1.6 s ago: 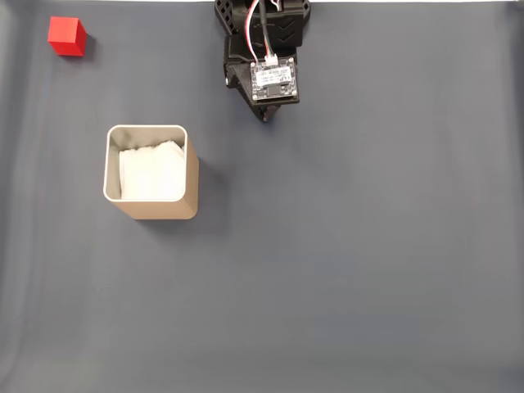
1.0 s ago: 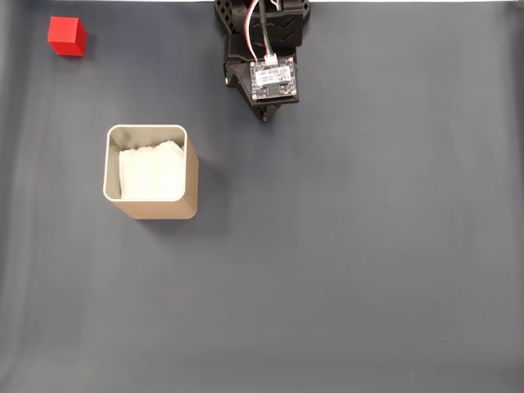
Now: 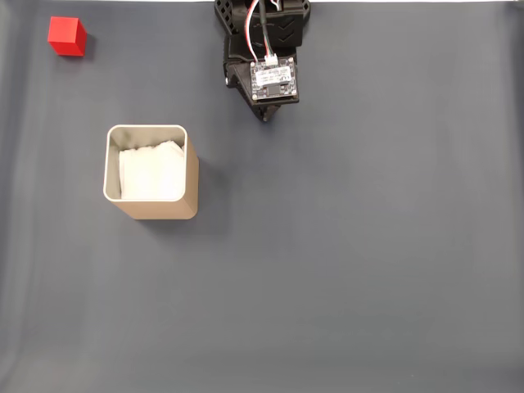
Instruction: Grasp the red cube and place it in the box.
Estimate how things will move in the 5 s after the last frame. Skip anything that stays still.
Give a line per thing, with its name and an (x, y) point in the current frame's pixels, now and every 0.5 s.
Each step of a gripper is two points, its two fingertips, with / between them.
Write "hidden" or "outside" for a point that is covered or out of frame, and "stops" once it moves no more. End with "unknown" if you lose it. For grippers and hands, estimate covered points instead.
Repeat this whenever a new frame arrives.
black robot gripper: (263, 120)/(267, 121) (261, 128)/(266, 129) (258, 135)/(264, 137) (253, 140)/(260, 142) (211, 118)/(217, 122) (169, 97)/(175, 102) (120, 65)/(122, 68) (91, 56)/(93, 61) (80, 38)/(79, 53) (70, 19)/(65, 46) (68, 12)/(62, 53)

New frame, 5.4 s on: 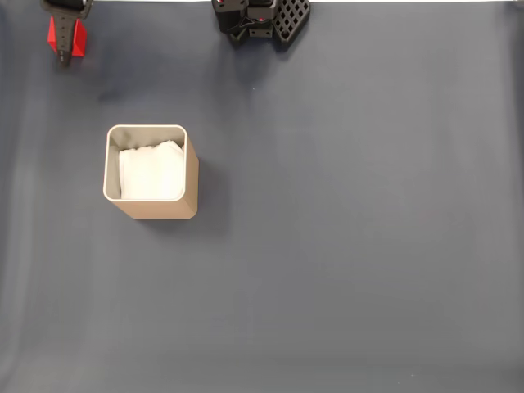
black robot gripper: (70, 12)/(65, 66) (64, 11)/(53, 67) (62, 7)/(48, 57) (65, 3)/(50, 48) (71, 8)/(58, 53) (73, 13)/(60, 58) (73, 17)/(61, 63) (73, 20)/(59, 68) (72, 22)/(56, 73) (71, 25)/(50, 76) (69, 26)/(45, 73)

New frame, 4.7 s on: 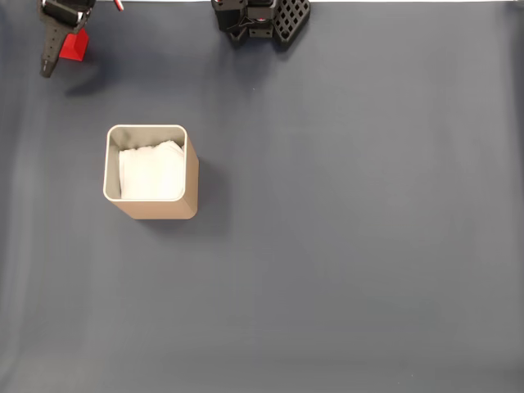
red cube: (70, 41) (70, 41) (70, 41) (70, 40) (72, 37) (75, 31) (79, 24) (84, 21) (87, 21) (94, 22) (78, 33)
black robot gripper: (70, 26)/(46, 77) (69, 26)/(45, 71) (69, 26)/(47, 66) (69, 25)/(50, 60) (69, 21)/(52, 54) (70, 15)/(54, 48) (73, 11)/(60, 40) (78, 11)/(66, 39) (82, 10)/(71, 39) (85, 11)/(79, 43) (70, 21)/(66, 57)

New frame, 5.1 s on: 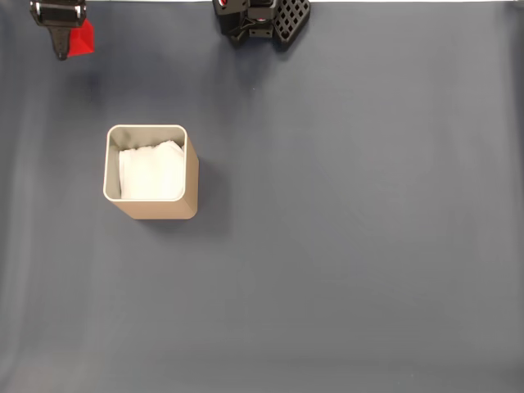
red cube: (74, 36) (90, 51) (106, 66) (135, 87) (156, 116) (154, 140) (141, 141) (136, 144) (143, 155) (152, 168) (158, 176)
black robot gripper: (65, 23)/(62, 60) (80, 43)/(85, 79) (94, 64)/(108, 98) (116, 90)/(144, 120) (134, 124)/(171, 149) (131, 147)/(168, 173) (116, 145)/(152, 176) (111, 150)/(146, 179) (109, 151)/(150, 184) (106, 152)/(157, 191) (109, 151)/(162, 192)

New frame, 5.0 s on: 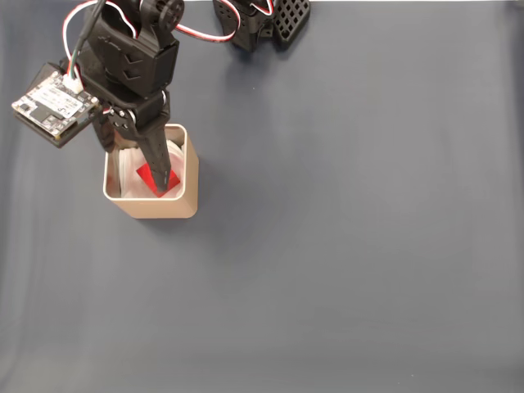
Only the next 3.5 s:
black robot gripper: (109, 151)/(162, 192) (111, 146)/(130, 165) (165, 158)/(170, 165) (205, 147)/(211, 152) (245, 136)/(251, 139) (256, 131)/(262, 133) (260, 126)/(265, 128) (263, 122)/(268, 124)

